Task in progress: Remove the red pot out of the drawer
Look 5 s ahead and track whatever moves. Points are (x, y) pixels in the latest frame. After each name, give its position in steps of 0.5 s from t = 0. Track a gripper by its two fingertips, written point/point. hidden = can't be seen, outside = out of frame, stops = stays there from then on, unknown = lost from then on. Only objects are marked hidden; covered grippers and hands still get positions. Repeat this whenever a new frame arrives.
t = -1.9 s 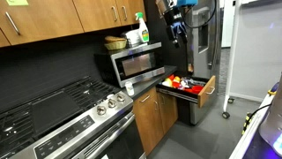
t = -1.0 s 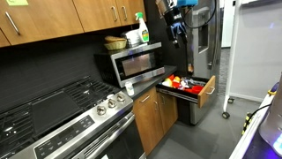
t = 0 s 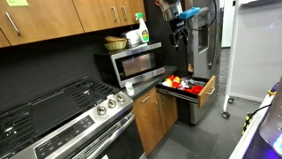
gripper: (186, 46)/(179, 51) (187, 49)/(178, 55) (187, 54)/(178, 60) (185, 59)/(176, 64) (182, 67)/(171, 71) (184, 65)/(173, 69) (191, 59)/(180, 64) (197, 54)/(186, 59) (194, 61)/(184, 65) (192, 68)/(182, 72) (193, 68)/(183, 73)

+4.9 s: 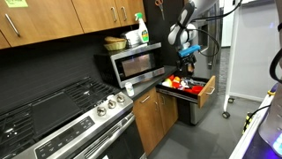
gripper: (193, 68)/(183, 73) (193, 70)/(182, 73) (191, 73)/(180, 76) (189, 77)/(178, 79) (189, 78)/(177, 79) (189, 78)/(177, 79) (189, 78)/(177, 79) (189, 78)/(178, 79) (192, 76)/(181, 77) (195, 75)/(185, 77) (197, 78)/(188, 80)

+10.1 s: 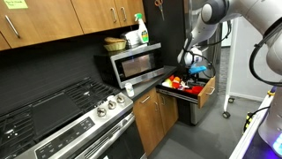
red pot with dark handle: (197, 90) (197, 90) (196, 90) (196, 90) (196, 90) (195, 88) (194, 87) (193, 85) (192, 83) (191, 83) (189, 84)
gripper: (195, 82)/(187, 85) (195, 84)/(187, 86) (194, 84)/(187, 86) (192, 85)/(190, 86) (192, 85)/(190, 85) (190, 84)/(189, 84) (189, 81)/(187, 81) (187, 79)/(186, 80) (187, 79)/(185, 80) (186, 79)/(184, 80) (184, 80)/(182, 81)

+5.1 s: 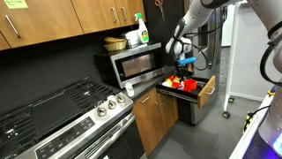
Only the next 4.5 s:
red pot with dark handle: (189, 84) (187, 84) (185, 86) (178, 88) (171, 92) (166, 95) (161, 95) (157, 94) (154, 94) (153, 94)
gripper: (183, 81)/(181, 81) (181, 81)/(179, 82) (177, 82)/(175, 83) (170, 84)/(169, 85) (163, 88)/(161, 89) (156, 92)/(155, 93) (151, 93)/(150, 94) (146, 92)/(145, 93) (142, 92)/(141, 93) (142, 92)/(140, 93)

